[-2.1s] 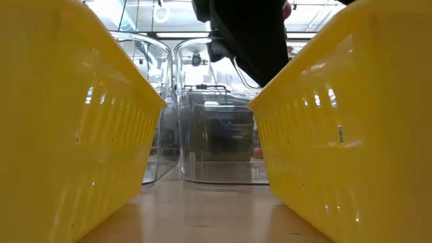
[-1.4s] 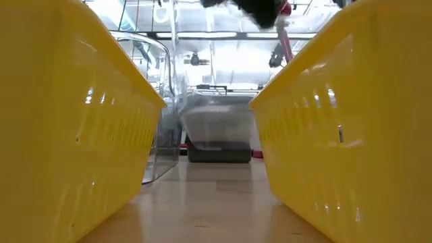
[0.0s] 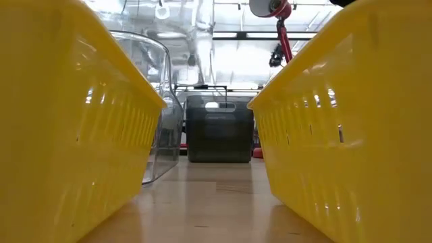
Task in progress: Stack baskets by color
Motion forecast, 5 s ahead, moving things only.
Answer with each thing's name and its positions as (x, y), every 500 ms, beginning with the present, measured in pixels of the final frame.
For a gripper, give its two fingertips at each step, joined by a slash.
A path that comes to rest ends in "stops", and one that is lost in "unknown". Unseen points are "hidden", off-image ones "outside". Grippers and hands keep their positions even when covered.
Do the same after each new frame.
clear plastic bin: (140, 28) (118, 43) (111, 55) (112, 70) (110, 82) stops
right gripper: outside outside outside outside outside (344, 48)/(373, 45) (314, 65)/(346, 62) (314, 86)/(339, 84) (314, 107)/(332, 107) (311, 96)/(326, 96) (307, 78)/(321, 78)

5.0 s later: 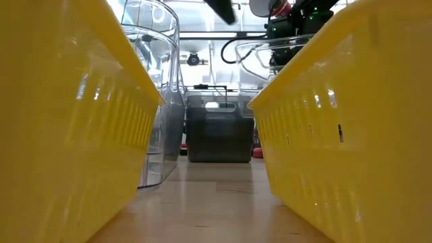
clear plastic bin: (110, 82) (110, 82) (110, 82) (110, 82) (110, 82) (108, 82) (103, 82) (99, 82) (95, 82) stops
clear plastic bin: (110, 109) (110, 109) (110, 109) (110, 109) (110, 109) (108, 109) (103, 109) (99, 109) (95, 109) stops
clear plastic bin: (297, 86) (298, 70) (297, 52) (288, 40) (270, 28) (239, 23) (186, 27) (155, 29) (138, 31) (128, 33) (128, 34)
left gripper: (229, 24)/(235, 21) (269, 19)/(278, 15) (270, 18)/(279, 16) (266, 20)/(275, 18) outside outside outside outside outside outside outside
right gripper: (307, 78)/(321, 78) (298, 72)/(313, 72) (285, 71)/(303, 71) (279, 65)/(299, 63) (272, 57)/(291, 57) (249, 53)/(266, 53) (198, 53)/(215, 50) (169, 50)/(185, 46) (154, 46)/(170, 43) (145, 43)/(161, 40) (146, 42)/(162, 38)

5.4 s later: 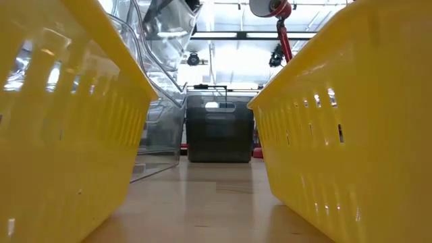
clear plastic bin: (92, 81) (93, 80) (98, 79) (99, 79) (99, 79) (99, 79) (99, 80) (97, 87) (95, 93) (91, 103) (88, 106)
clear plastic bin: (92, 108) (93, 108) (98, 107) (99, 107) (99, 107) (99, 107) (99, 108) (96, 113) (94, 117) (90, 122) (87, 124)
clear plastic bin: (128, 35) (125, 37) (116, 46) (104, 51) (103, 52) (103, 52) (102, 54) (99, 62) (95, 71) (92, 84) (88, 88)
left gripper: outside outside outside outside outside outside outside outside (71, 47)/(91, 47) (82, 71)/(100, 71) (78, 72)/(95, 72)
right gripper: (146, 41)/(162, 37) (147, 36)/(163, 32) (168, 58)/(184, 50) (194, 60)/(214, 58) (233, 37)/(252, 37) (275, 36)/(294, 38) (303, 39)/(323, 41) (305, 39)/(325, 41) (307, 39)/(328, 41) (307, 38)/(328, 40) (308, 35)/(329, 37)

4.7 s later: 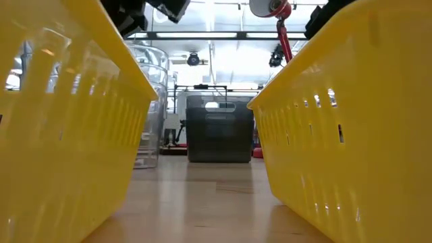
clear plastic bin: (88, 106) (88, 106) (84, 108) (81, 109) (80, 110) (80, 110) hidden hidden (80, 110) stops
clear plastic bin: (88, 88) (88, 88) (85, 91) (81, 93) (80, 94) (80, 94) hidden hidden (80, 94) stops
yellow slotted basket: (65, 122) (65, 122) (65, 122) (65, 122) (65, 122) (65, 122) (70, 122) (78, 132) (93, 143) (114, 145) (128, 144)
left gripper: (84, 78)/(101, 78) (74, 68)/(91, 68) (67, 58)/(88, 58) (60, 48)/(85, 48) (51, 46)/(82, 46) (51, 76)/(81, 80) (59, 106)/(84, 111) (88, 129)/(108, 131) (132, 142)/(146, 142) (157, 142)/(170, 141) (185, 99)/(191, 97)
right gripper: (307, 38)/(327, 39) (309, 33)/(329, 36) (306, 32)/(327, 37) (303, 31)/(325, 37) (301, 31)/(324, 38) (303, 38)/(326, 44) (303, 44)/(326, 49) stops

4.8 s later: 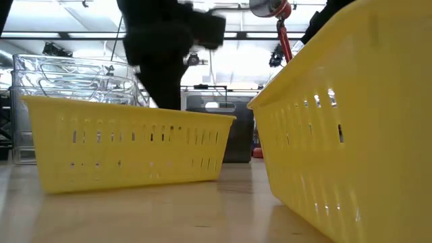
yellow slotted basket: (354, 125) (354, 125) (354, 125) (354, 125) (356, 128) (359, 136) (307, 44) (213, 54) (155, 82) (125, 95) (123, 102)
left gripper: (163, 138)/(178, 135) (200, 68)/(253, 60) (223, 58)/(312, 42) (232, 89)/(327, 90) (230, 112)/(326, 132) (229, 111)/(314, 125) (208, 46)/(242, 37) (167, 40)/(178, 35) (139, 56)/(148, 54) (120, 66)/(128, 65) (128, 63)/(136, 61)
right gripper: (302, 43)/(325, 49) (310, 37)/(333, 44) (318, 29)/(341, 40) (319, 28)/(342, 39) (319, 28)/(342, 39) (319, 28)/(342, 39) (319, 26)/(343, 39) (319, 24)/(343, 40) (319, 23)/(344, 40) (319, 23)/(344, 40) (337, 42)/(362, 62)

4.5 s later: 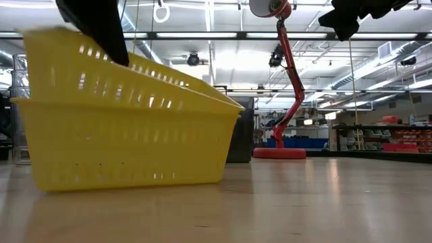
yellow slotted basket: (126, 144) (124, 144) (123, 143) (121, 143) (121, 143) (121, 143) (121, 143) (121, 143) (123, 129) (125, 136) (124, 143)
yellow slotted basket: (125, 95) (123, 102) (121, 109) (120, 113) (120, 113) (120, 113) (120, 113) (120, 113) (122, 116) (124, 121) (124, 116)
yellow slotted basket: hidden hidden hidden hidden hidden hidden hidden (425, 123) (406, 90) (405, 80) (409, 75)
left gripper: (120, 66)/(128, 65) (128, 63)/(136, 61) (136, 60)/(143, 58) (143, 58)/(149, 55) (146, 58)/(153, 55) (147, 57)/(154, 53) (148, 53)/(154, 50) (148, 49)/(155, 46) (139, 73)/(146, 71) (136, 79)/(143, 77) (128, 95)/(137, 95)
right gripper: (319, 23)/(344, 40) (337, 42)/(362, 62) (355, 61)/(381, 83) (372, 65)/(404, 91) (395, 41)/(426, 57) (416, 37)/(431, 32) (417, 68)/(431, 65) (418, 98)/(431, 98) (401, 75)/(417, 74) (403, 64)/(421, 62) (404, 59)/(421, 56)

